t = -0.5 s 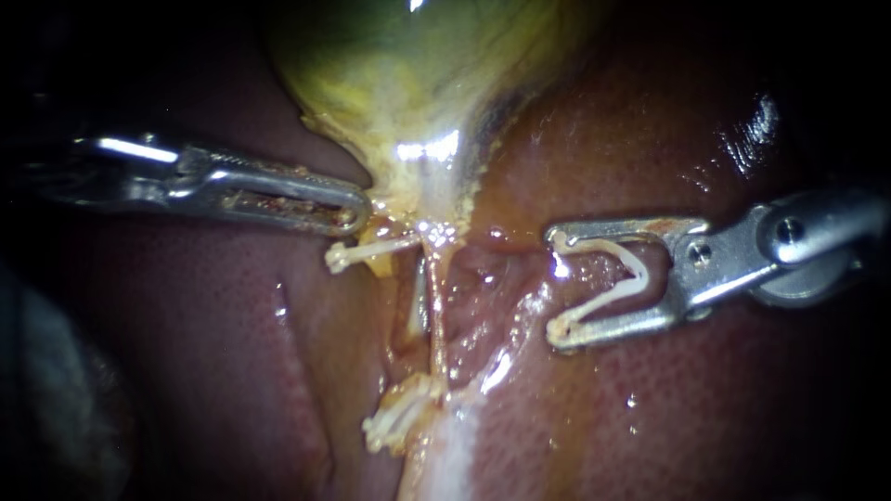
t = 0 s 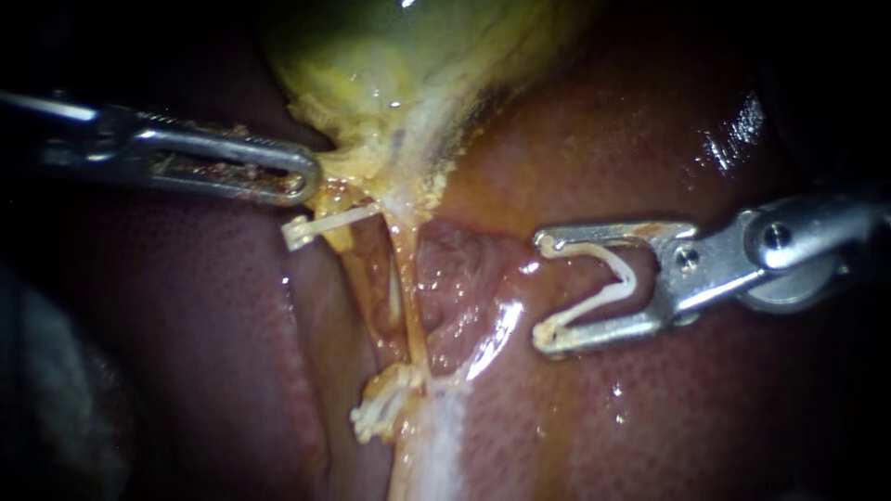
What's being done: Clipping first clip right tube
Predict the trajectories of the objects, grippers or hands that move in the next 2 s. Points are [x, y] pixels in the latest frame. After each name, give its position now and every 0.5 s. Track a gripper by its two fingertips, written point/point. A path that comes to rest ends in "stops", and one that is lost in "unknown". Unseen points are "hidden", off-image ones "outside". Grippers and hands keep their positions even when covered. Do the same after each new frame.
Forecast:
white surgical clip: [588, 289] [507, 317] [432, 352] [422, 392] [410, 401]
right gripper: [537, 239]/[536, 340] [466, 276]/[454, 360] [388, 315]/[376, 397] [373, 356]/[364, 436] [355, 381]/[352, 432]

